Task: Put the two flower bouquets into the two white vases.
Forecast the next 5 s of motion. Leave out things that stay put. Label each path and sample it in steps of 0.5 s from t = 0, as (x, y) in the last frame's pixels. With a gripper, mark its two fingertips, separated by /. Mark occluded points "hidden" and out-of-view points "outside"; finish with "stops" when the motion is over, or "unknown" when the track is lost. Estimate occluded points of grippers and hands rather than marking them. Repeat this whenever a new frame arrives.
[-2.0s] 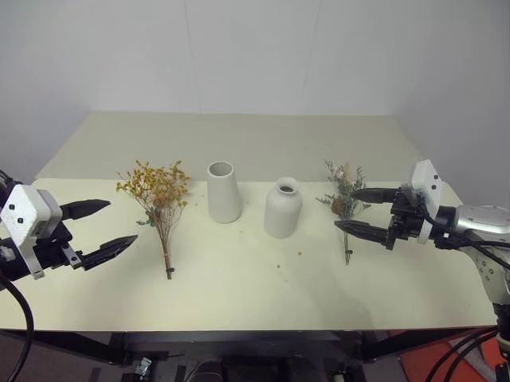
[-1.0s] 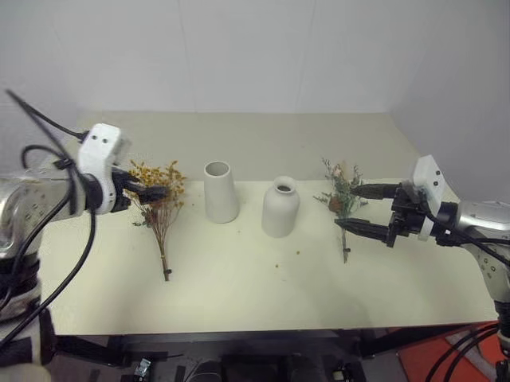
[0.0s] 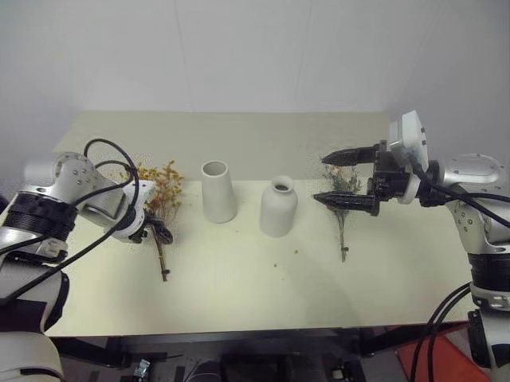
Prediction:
yellow flower bouquet: (158, 207) (158, 207) (165, 206) (175, 170) (173, 85) (198, 36) (215, 44) (221, 57) (220, 71) (231, 102) (223, 129)
left gripper: (153, 226)/(171, 242) (158, 237)/(178, 242) (164, 232)/(177, 234) (170, 199)/(175, 201) (175, 125)/(180, 128) (204, 84)/(209, 88) (222, 91)/(227, 94) (227, 106)/(231, 108) (228, 125)/(232, 127) (220, 131)/(239, 143) (203, 145)/(226, 160)
right gripper: (321, 161)/(312, 196) (319, 160)/(311, 195) (318, 160)/(310, 197) (318, 163)/(310, 199) (322, 164)/(312, 198) (324, 167)/(314, 200) (327, 170)/(316, 203) stops

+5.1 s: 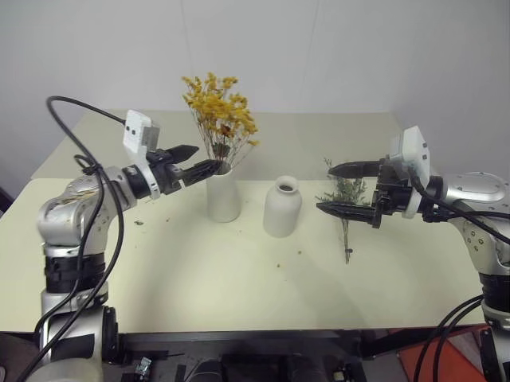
green bouquet with pinecone: (343, 205) (343, 205) (343, 205) (343, 205) (342, 205) (336, 203) (332, 201) (331, 163) (337, 82) (314, 50) (299, 75)
left gripper: (199, 148)/(222, 163) (202, 141)/(222, 170) (218, 162)/(229, 199) (249, 154)/(257, 189) (266, 163)/(271, 195) (273, 162)/(278, 194) (265, 167)/(270, 199) (258, 172)/(262, 204) (251, 173)/(255, 205) (246, 174)/(250, 206) (245, 176)/(248, 208)
right gripper: (328, 172)/(316, 205) (328, 174)/(316, 206) (339, 183)/(326, 212) (366, 174)/(342, 189) (356, 203)/(339, 214) (346, 221)/(330, 230) (337, 222)/(331, 228) (339, 192)/(336, 196) (330, 130)/(325, 133) (299, 109)/(294, 111) (289, 134)/(284, 137)

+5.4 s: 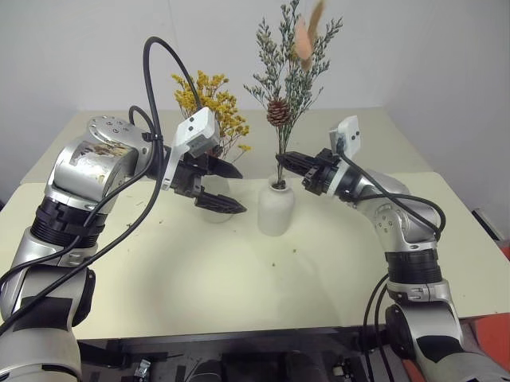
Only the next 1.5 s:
green bouquet with pinecone: (288, 95) (284, 125) (279, 157) (279, 157)
left gripper: (243, 177)/(247, 210) (244, 176)/(248, 209) (236, 174)/(242, 206) (223, 172)/(233, 205)
right gripper: (280, 154)/(276, 157) (285, 161)/(272, 169) (306, 171)/(285, 191) (326, 182)/(311, 207)

